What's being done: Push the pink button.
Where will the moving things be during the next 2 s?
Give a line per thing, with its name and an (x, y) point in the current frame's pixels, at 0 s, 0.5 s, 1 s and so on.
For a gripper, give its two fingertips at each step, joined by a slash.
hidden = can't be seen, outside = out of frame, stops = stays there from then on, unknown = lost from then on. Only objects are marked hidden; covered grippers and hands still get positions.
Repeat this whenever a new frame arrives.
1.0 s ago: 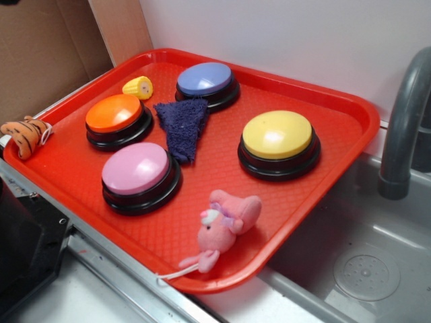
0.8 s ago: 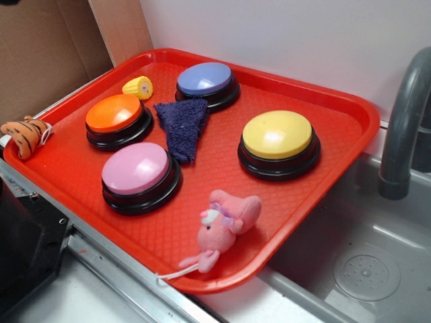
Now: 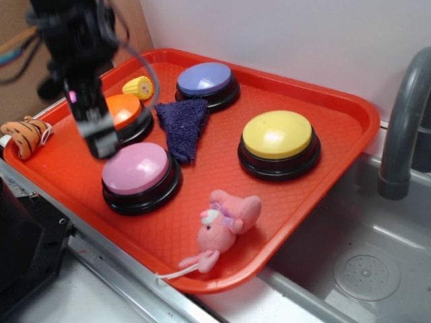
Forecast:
robot's right gripper: (92, 111)/(112, 143) (130, 153)/(144, 188) (145, 137)/(158, 171) (93, 89)/(113, 121) (73, 71)/(97, 95)

